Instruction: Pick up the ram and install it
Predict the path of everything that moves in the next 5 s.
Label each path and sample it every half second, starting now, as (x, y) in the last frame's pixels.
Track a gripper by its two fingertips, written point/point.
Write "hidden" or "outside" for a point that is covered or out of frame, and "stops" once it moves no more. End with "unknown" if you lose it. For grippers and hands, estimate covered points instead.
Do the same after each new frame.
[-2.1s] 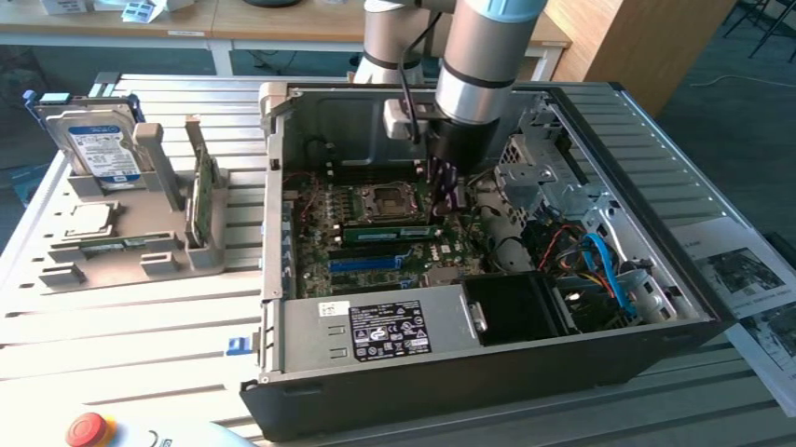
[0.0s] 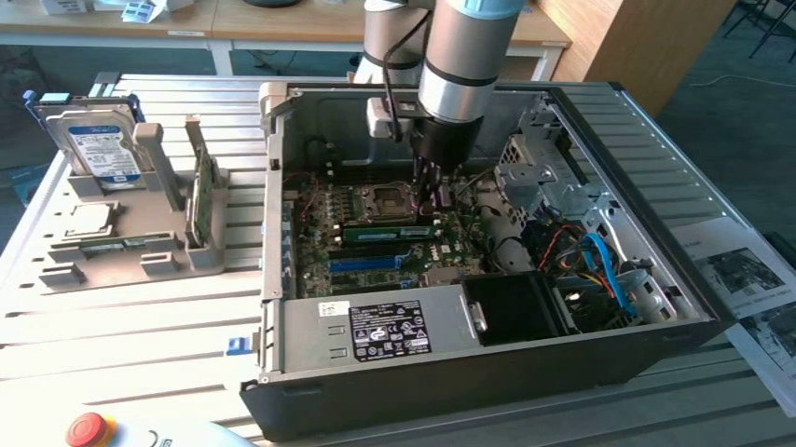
gripper: (421, 220)/(421, 221) (413, 221)/(413, 221) (405, 221)/(405, 221) (397, 221)/(397, 221) (390, 221)/(390, 221) (383, 222)/(383, 222) (376, 222)/(376, 222) stops

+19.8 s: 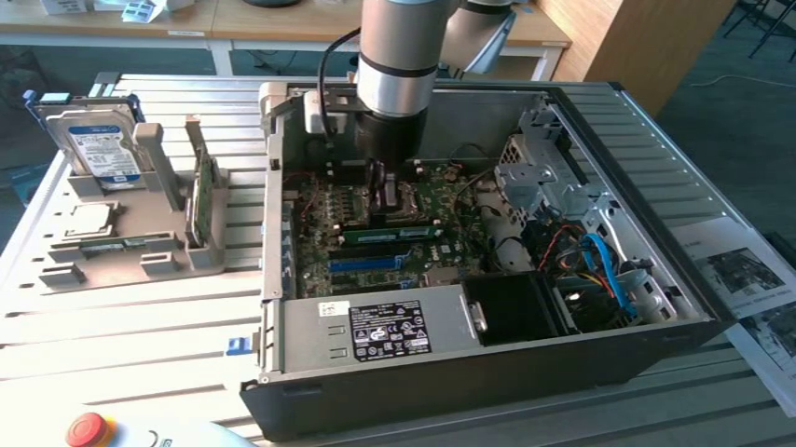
gripper: (375, 221)/(375, 221) (376, 215)/(376, 215) (377, 209)/(377, 209) (378, 201)/(378, 202) (379, 194)/(379, 194) (380, 186)/(380, 186) (381, 179)/(381, 179) (381, 172)/(381, 172) stops

